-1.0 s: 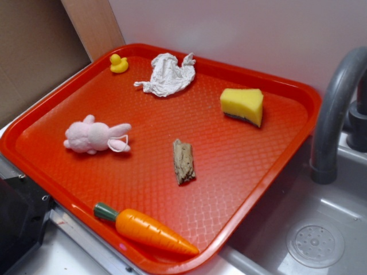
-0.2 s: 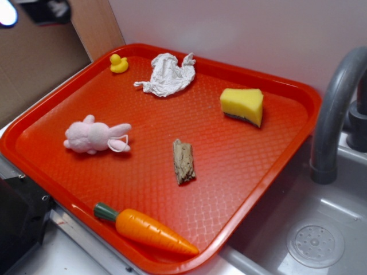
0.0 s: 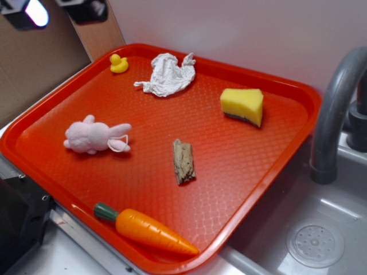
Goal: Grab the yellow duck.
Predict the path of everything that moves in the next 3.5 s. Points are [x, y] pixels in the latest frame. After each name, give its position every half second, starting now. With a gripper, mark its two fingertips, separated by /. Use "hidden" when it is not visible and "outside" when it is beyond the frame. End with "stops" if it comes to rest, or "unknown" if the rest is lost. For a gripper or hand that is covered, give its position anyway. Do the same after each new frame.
yellow rubber duck: [119, 64] [119, 64] [119, 64] [119, 64] [120, 63] [120, 63] [109, 44] [96, 25]
robot's right gripper: [45, 18]/[92, 11] [90, 27]/[132, 14] [97, 38]/[133, 26] [100, 49]/[134, 37] [106, 65]/[138, 55] [114, 67]/[135, 60] [105, 53]/[130, 53] [95, 27]/[118, 34]

